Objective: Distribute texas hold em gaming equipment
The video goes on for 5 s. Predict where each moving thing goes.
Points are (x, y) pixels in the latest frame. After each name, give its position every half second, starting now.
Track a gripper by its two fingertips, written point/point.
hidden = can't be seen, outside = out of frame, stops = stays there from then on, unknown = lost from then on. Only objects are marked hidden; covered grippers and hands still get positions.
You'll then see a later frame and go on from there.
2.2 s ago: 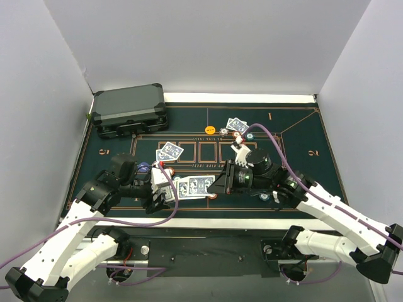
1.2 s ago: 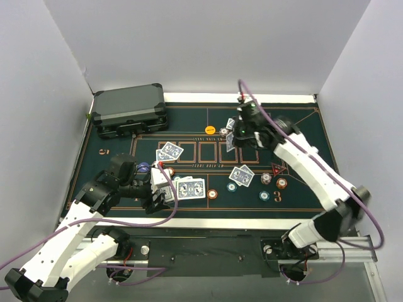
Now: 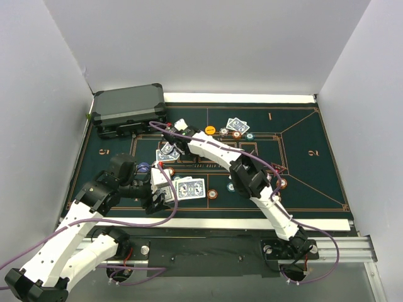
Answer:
right gripper: (191, 154)/(193, 155) (193, 159)/(198, 151) (197, 156)/(203, 153) (201, 153)/(209, 154) (194, 170)/(203, 170) (185, 192)/(192, 192) (190, 192)/(193, 192) (195, 193)/(197, 194) (195, 192)/(196, 193) (194, 192)/(196, 192) (196, 197)/(198, 197)

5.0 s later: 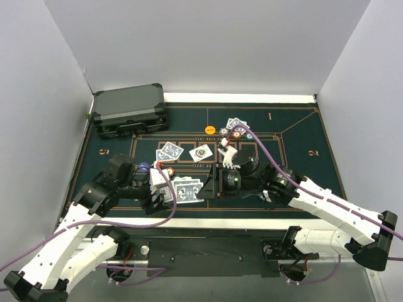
red face playing card: (190, 193) (189, 192) (189, 192) (190, 193) (193, 195) (200, 194) (213, 180) (225, 153) (216, 136) hidden hidden
right gripper: (196, 196)/(198, 197) (193, 197)/(196, 197) (191, 195)/(193, 195) (193, 195)/(195, 196) (197, 197)/(199, 198) (204, 196)/(206, 197) (217, 183)/(219, 183) (227, 155)/(229, 156) (216, 134)/(218, 135) (201, 151)/(203, 152) (201, 156)/(205, 153)

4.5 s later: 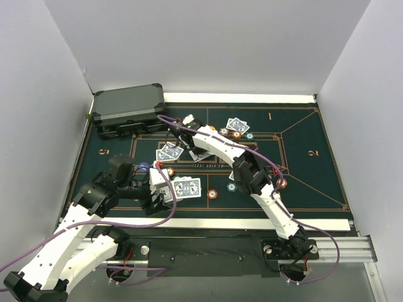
white playing card with blue back: (187, 188) (187, 188) (187, 188) (187, 188) (187, 188) (188, 188) (191, 186) (194, 186) (194, 188) (195, 193) (195, 196)
right gripper: (200, 152)/(202, 153) (201, 156)/(205, 152) (202, 150)/(208, 146) (196, 148)/(206, 149) (181, 180)/(192, 180) (183, 188)/(189, 188) (186, 188)/(190, 188) (190, 188)/(192, 189) (190, 190)/(192, 191) (190, 195)/(193, 195) (190, 194)/(193, 195)

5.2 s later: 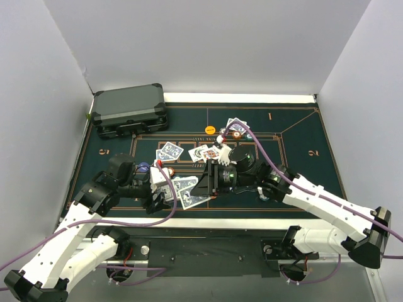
white playing card with blue back: (195, 196) (195, 197) (195, 197) (196, 198) (198, 197) (203, 195) (209, 192) (223, 173) (226, 150) (220, 134) hidden
right gripper: (190, 193)/(192, 194) (193, 196)/(195, 196) (196, 196)/(198, 197) (199, 198)/(201, 199) (201, 197)/(203, 198) (206, 195)/(208, 196) (212, 192)/(214, 193) (226, 175)/(227, 176) (226, 149)/(228, 151) (217, 135)/(219, 136) (211, 147)/(213, 148)

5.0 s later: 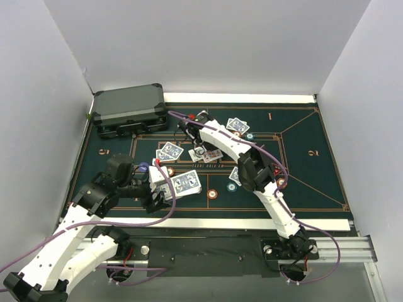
red face playing card: (212, 154) (212, 154) (210, 155) (207, 156) (205, 157) (202, 159) stops
right gripper: (211, 148)/(213, 148) (210, 154)/(212, 153) (210, 156)/(216, 152) (210, 154)/(218, 151) (210, 152)/(218, 150) (210, 149)/(218, 150) (186, 175)/(196, 176) (176, 188)/(186, 187) (176, 187)/(182, 186) (179, 182)/(181, 183) (184, 181)/(185, 181)

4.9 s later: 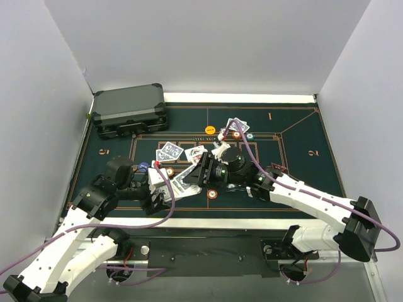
blue-backed playing card: (186, 178) (191, 175) (193, 171) (195, 170) (195, 170) (197, 171) (201, 172) (198, 169) (207, 153) (213, 150) (212, 160)
right gripper: (183, 181)/(184, 181) (190, 181)/(192, 181) (194, 173)/(196, 174) (197, 168)/(199, 169) (198, 166)/(200, 168) (202, 168)/(204, 169) (207, 169)/(209, 170) (205, 165)/(207, 166) (214, 150)/(216, 151) (220, 147)/(222, 148) (217, 156)/(219, 158)

